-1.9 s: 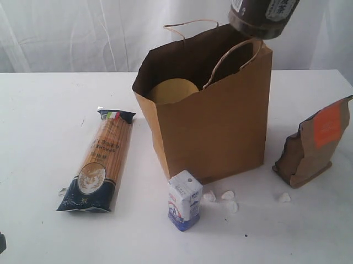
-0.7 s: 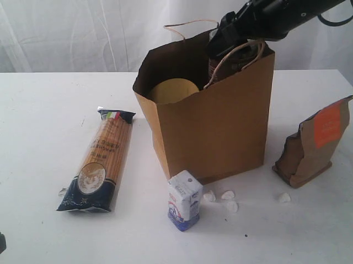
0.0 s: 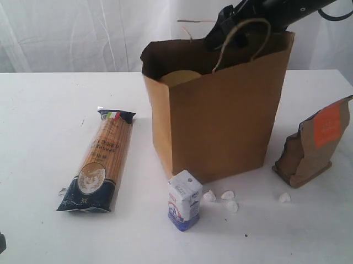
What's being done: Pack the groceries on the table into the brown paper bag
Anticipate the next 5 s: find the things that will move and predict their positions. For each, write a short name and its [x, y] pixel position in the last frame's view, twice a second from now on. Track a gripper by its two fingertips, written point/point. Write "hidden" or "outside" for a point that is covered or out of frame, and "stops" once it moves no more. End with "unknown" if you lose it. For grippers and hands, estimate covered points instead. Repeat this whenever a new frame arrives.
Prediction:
brown pouch with orange label: [313, 144] [313, 144] [313, 144] [313, 144] [313, 144] [313, 145] [313, 139] [329, 92] [337, 28] [310, 2] [251, 12]
robot's right gripper: [208, 46]/[239, 32] [208, 44]/[239, 30] outside outside outside [329, 88]/outside [307, 132]/[323, 139] [352, 72]/outside outside outside outside

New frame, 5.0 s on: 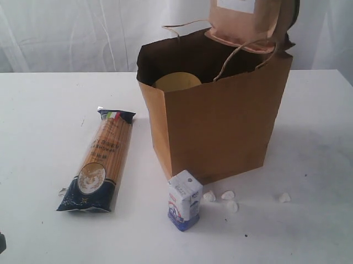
brown pouch with orange label: [251, 12] [245, 23] [238, 34] [229, 49] [229, 59] [232, 62] stops
robot's right gripper: outside outside outside [227, 28]/[229, 27] [233, 51]/[236, 50] [222, 48]/[264, 31] [256, 7]/[264, 4] outside outside outside [289, 174]/[320, 160]

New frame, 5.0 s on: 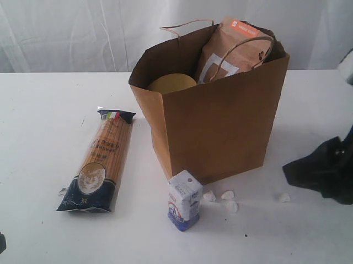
robot's right gripper: [289, 174]/[320, 160] [221, 194]/[252, 162] [173, 205]/[201, 171] [172, 206]/[201, 174] [171, 205]/[201, 177] [196, 158]/[232, 138] [287, 191]/[329, 187] [275, 190]/[307, 188] [273, 201]/[298, 198] [280, 203]/[286, 202] [305, 154]/[310, 153]

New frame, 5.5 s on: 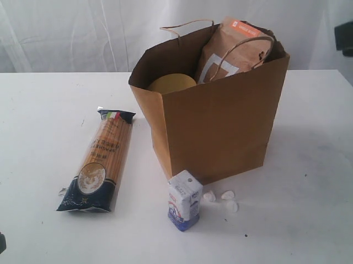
robot's right gripper: [348, 45]/[352, 45] [295, 4]/[299, 4] [263, 15]/[267, 14] [264, 22]/[267, 22] [261, 17]/[265, 17] [258, 34]/[261, 34] [258, 32]/[261, 32] [241, 36]/[269, 31] outside outside [301, 196]/[334, 182]

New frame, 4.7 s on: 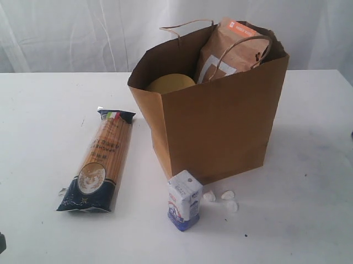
small white garlic clove 2: [232, 207] hidden hidden hidden hidden [253, 148] hidden hidden hidden hidden hidden
robot's right gripper: outside [277, 210]/[303, 197] [235, 227]/[258, 214] [219, 216]/[241, 204] [228, 213]/[232, 211] [241, 176]/[243, 175] [245, 108]/[248, 107] [168, 30]/[171, 28] [179, 54]/[181, 52] [186, 63]/[196, 55] [173, 44]/[200, 25]

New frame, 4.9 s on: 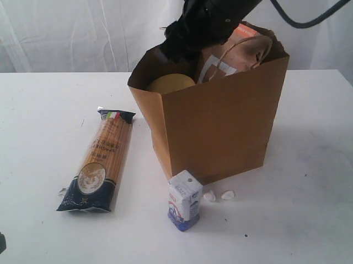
brown pouch with orange label: [231, 62] [231, 62] [231, 62] [231, 62] [230, 62] [229, 61] [227, 58] stops
brown paper bag: [210, 104] [210, 104] [210, 104] [210, 104] [210, 104] [208, 103] [204, 100] stops
white and blue milk carton: [184, 201] [184, 201] [184, 201] [184, 201] [184, 201] [184, 201] [184, 201] [181, 199] [181, 199] [178, 197] [175, 194]
robot's right gripper: [173, 57]/[198, 38] outside outside outside [280, 212]/[307, 188] [220, 196]/[244, 184] [215, 197]/[235, 188] [210, 198]/[230, 190] [210, 197]/[230, 189] [222, 202]/[243, 193] [222, 190]/[243, 182]

